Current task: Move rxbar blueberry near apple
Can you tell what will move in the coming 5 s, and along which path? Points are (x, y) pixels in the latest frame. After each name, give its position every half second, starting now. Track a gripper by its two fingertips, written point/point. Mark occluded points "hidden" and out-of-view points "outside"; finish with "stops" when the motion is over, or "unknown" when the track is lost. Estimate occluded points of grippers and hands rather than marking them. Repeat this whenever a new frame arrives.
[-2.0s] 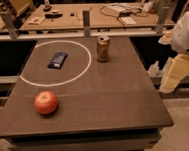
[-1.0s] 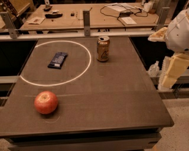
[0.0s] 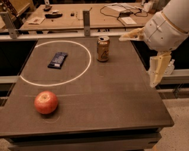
white gripper with yellow fingers: (120, 39)/(152, 86) (103, 42)/(139, 84) (94, 45)/(132, 81) (85, 43)/(124, 75) (74, 39)/(114, 66) (61, 34)/(102, 57) (49, 31)/(91, 49) (39, 35)/(81, 50) (35, 40)/(73, 55) (37, 46)/(72, 60) (42, 49)/(74, 61)

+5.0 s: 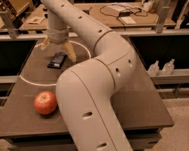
white gripper with yellow fingers: (42, 49)/(74, 61) (42, 52)/(76, 60) (41, 55)/(78, 59) (40, 57)/(77, 59) (39, 59)/(76, 59) (38, 60)/(76, 59) (40, 58)/(77, 56) (41, 58)/(76, 57) (42, 62)/(73, 61) (43, 62)/(70, 61) (45, 62)/(68, 62)

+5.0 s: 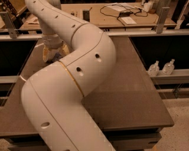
white gripper with yellow fingers: (45, 62)/(68, 62) (48, 62)/(64, 62) (48, 62)/(64, 62) (48, 62)/(64, 62) (48, 62)/(64, 62) (48, 62)/(63, 62) stops

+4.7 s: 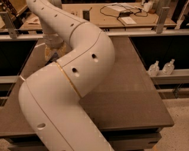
dark blue rxbar snack bar: (55, 60) (55, 60) (55, 59) (56, 59) (56, 59) (56, 54) (52, 56) (50, 61) (55, 64) (55, 68) (56, 71)
white gripper with yellow fingers: (47, 61)/(62, 62) (47, 61)/(62, 62) (47, 61)/(62, 61) (48, 61)/(62, 61) (48, 61)/(62, 61) (49, 56)/(62, 56) (44, 59)/(58, 59) (40, 65)/(57, 64) (44, 68)/(62, 67) (45, 71)/(63, 71) (46, 74)/(64, 75)

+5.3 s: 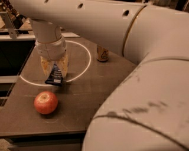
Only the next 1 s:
dark blue rxbar snack bar: (57, 73) (56, 77) (56, 78)
white gripper with yellow fingers: (47, 76)/(64, 77) (46, 79)/(63, 80) (46, 81)/(63, 82)

